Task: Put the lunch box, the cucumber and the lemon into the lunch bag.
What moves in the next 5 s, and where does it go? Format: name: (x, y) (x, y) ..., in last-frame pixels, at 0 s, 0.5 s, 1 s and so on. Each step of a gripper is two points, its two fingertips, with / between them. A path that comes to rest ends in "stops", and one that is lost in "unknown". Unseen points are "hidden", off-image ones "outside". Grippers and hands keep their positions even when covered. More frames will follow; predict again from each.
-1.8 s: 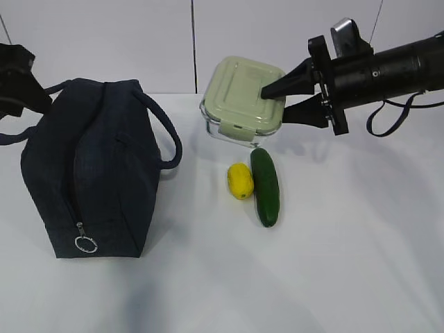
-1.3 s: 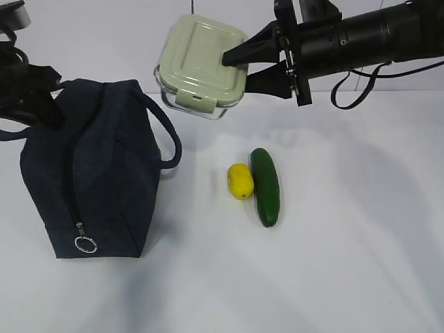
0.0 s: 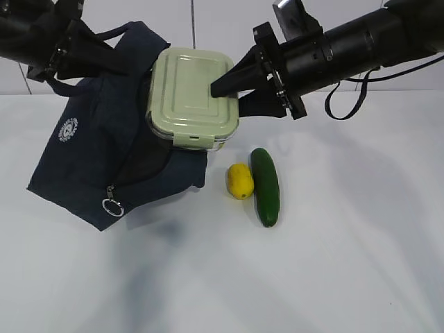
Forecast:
navy lunch bag: (118, 132) (131, 121) (137, 117) (135, 121) (134, 126) (140, 132) (154, 138) (168, 144) (161, 148) (142, 151) (118, 155)
lunch box with pale green lid: (194, 99) (179, 103) (165, 101) (158, 107) (151, 113) (153, 124) (165, 139) (177, 155) hidden hidden hidden
green cucumber: (266, 187) (266, 187) (266, 187) (266, 187) (266, 187) (269, 188) (275, 188) (282, 189) (311, 191) (353, 194) (378, 195)
yellow lemon: (240, 181) (240, 181) (240, 181) (240, 181) (240, 181) (243, 182) (251, 183) (259, 185) (271, 187) (286, 190) (291, 191)
robot's left gripper: (142, 66)/(143, 66) (155, 52)/(155, 52) (165, 51)/(165, 50) (169, 61)/(169, 61) (171, 65)/(172, 65) (171, 65)/(171, 65) (171, 65)/(171, 65) (170, 73)/(170, 73) (169, 75)/(170, 75) (132, 98)/(132, 98) (91, 114)/(91, 114)
robot's right gripper: (213, 94)/(225, 111) (193, 96)/(206, 113) (177, 92)/(189, 111) (176, 101)/(188, 118) (171, 105)/(182, 123) (153, 117)/(164, 135) (153, 116)/(165, 136) (150, 109)/(163, 130) (149, 107)/(160, 129) (178, 109)/(189, 128) (230, 117)/(250, 124)

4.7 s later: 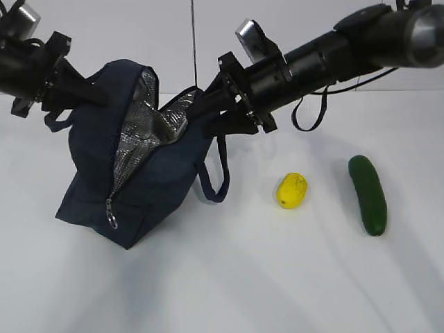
navy lunch bag: (135, 153) (109, 157) (99, 160) (98, 160) (96, 160) (96, 160) (96, 160) (96, 160) (96, 160) (95, 160) (102, 158)
green cucumber: (368, 195) (378, 194) (379, 194) (380, 194) (379, 194) (379, 194) (380, 195) (379, 195) (374, 192) (342, 158) (262, 106)
robot's left gripper: (115, 102)/(115, 102) (83, 121)/(83, 121) (78, 124)/(78, 124) (75, 127)/(75, 127) (75, 128)/(75, 128) (74, 127)/(74, 127) (74, 128)/(74, 128) (73, 128)/(74, 128) (73, 128)/(73, 128) (70, 130)/(70, 130) (79, 120)/(79, 120)
robot's right gripper: (189, 114)/(204, 130) (257, 113)/(279, 117) (294, 139)/(318, 139) (350, 143)/(377, 145) (367, 143)/(394, 143) (356, 169)/(394, 169) (360, 188)/(397, 186) (358, 199)/(393, 197) (364, 198)/(386, 197) (329, 161)/(350, 165) (243, 73)/(256, 91)

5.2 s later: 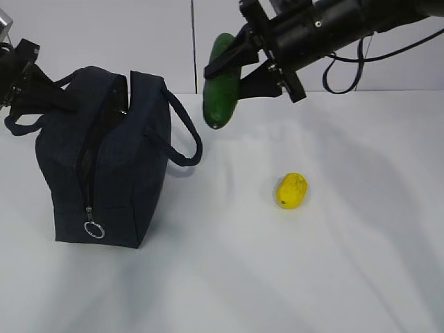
navy lunch bag: (105, 157) (120, 154) (114, 153) (114, 153) (113, 154) (109, 156) (105, 158) stops
green cucumber: (222, 81) (176, 66) (144, 112) (128, 137) (118, 151) hidden hidden hidden (94, 164) (94, 164) hidden
robot's left gripper: (90, 107)/(90, 107) (99, 89)/(99, 89) (100, 84)/(100, 84) (100, 83)/(100, 83) (100, 83)/(100, 83) (98, 96)/(98, 96) (92, 109)/(92, 109) (91, 110)/(91, 110) (91, 110)/(91, 110) (90, 114)/(90, 114) (90, 114)/(90, 114)
robot's right gripper: (202, 77)/(217, 96) (159, 60)/(176, 80) (130, 106)/(145, 125) (119, 112)/(136, 132) (113, 101)/(138, 132) (115, 112)/(140, 142) (182, 121)/(217, 132) (241, 131)/(279, 134) (285, 168)/(324, 164) (284, 162)/(325, 164) (276, 177)/(314, 182)

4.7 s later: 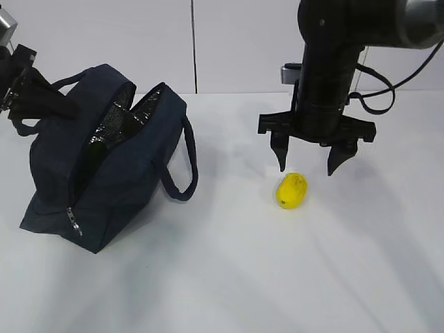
navy lunch bag: (105, 159) (105, 159) (103, 159) (101, 160) (98, 161) (96, 161) (101, 159) (112, 155) (112, 151) (114, 150) (116, 150)
yellow lemon: (291, 191) (291, 191) (291, 191) (286, 188) (278, 184) (269, 180) (219, 140) (160, 95) (142, 110) (123, 136) (122, 143)
robot's left gripper: (90, 114)/(90, 114) (90, 115)/(90, 115) (89, 117)/(89, 117) (87, 120)/(87, 120) (87, 120)/(87, 120) (81, 125)/(81, 125) (84, 127)/(84, 127) (100, 88)/(100, 88) (102, 77)/(102, 77) (115, 79)/(115, 79) (115, 78)/(115, 78)
robot's right gripper: (285, 168)/(326, 171) (272, 176)/(308, 183) (275, 186)/(310, 194) (270, 197)/(305, 206) (275, 198)/(298, 204) (261, 200)/(284, 204) (179, 119)/(199, 129) (129, 74)/(147, 93) (123, 110)/(141, 126) (117, 109)/(141, 130) (114, 112)/(139, 134)

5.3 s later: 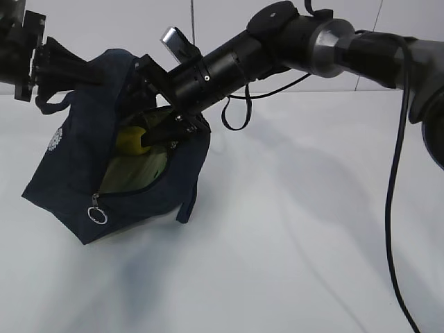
navy lunch bag: (116, 150) (118, 149) (114, 150) (110, 151) (108, 153) (108, 153) (108, 153) (103, 152) (99, 152) (121, 142) (175, 128)
lunch box with pale green lid: (128, 174) (130, 172) (125, 173) (119, 174) (114, 175) (114, 175) (114, 175) (114, 174) (113, 172) (130, 160) (181, 143)
yellow lemon: (130, 141) (123, 145) (118, 146) (113, 147) (110, 147) (110, 147) (110, 147) (105, 148) (100, 148) (120, 141) (171, 129)
robot's left gripper: (115, 78)/(115, 78) (115, 75)/(115, 75) (113, 76)/(113, 76) (100, 86)/(100, 86) (98, 94)/(98, 94) (98, 95)/(98, 95) (98, 95)/(98, 95) (100, 88)/(100, 88) (100, 87)/(100, 87) (114, 83)/(114, 83) (161, 68)/(161, 68)
robot's right gripper: (112, 119)/(138, 140) (114, 85)/(142, 104) (143, 79)/(173, 92) (174, 87)/(205, 91) (177, 136)/(209, 140) (166, 152)/(198, 160) (166, 153)/(196, 160) (176, 164)/(186, 166) (176, 166)/(176, 166) (182, 116)/(182, 116) (229, 83)/(229, 83)

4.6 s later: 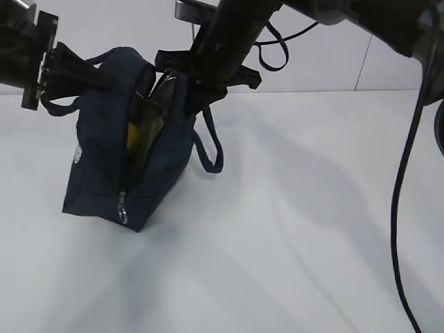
navy lunch bag: (130, 139) (191, 125) (221, 147) (227, 147) (227, 150) stops
lunch box with pale green lid: (136, 155) (198, 140) (225, 159) (230, 157) hidden hidden hidden hidden hidden hidden hidden
yellow lemon: (128, 138) (186, 126) hidden (218, 148) stops
robot's left gripper: (128, 86)/(128, 86) (175, 72)/(175, 72) (207, 99)/(207, 99) (199, 109)/(199, 109) (199, 116)/(203, 97) (173, 94)/(174, 63) (129, 64)/(135, 47) (49, 77)/(63, 72) outside/(0, 8) outside outside
robot's right gripper: (192, 110)/(192, 110) (243, 92)/(243, 92) (271, 102)/(271, 102) (271, 101)/(271, 101) (255, 103)/(275, 96) (241, 78)/(270, 70) (237, 36)/(269, 31) (251, 14)/(286, 12) (325, 63)/(360, 51) (353, 109)/(387, 96) (336, 167)/(368, 154)

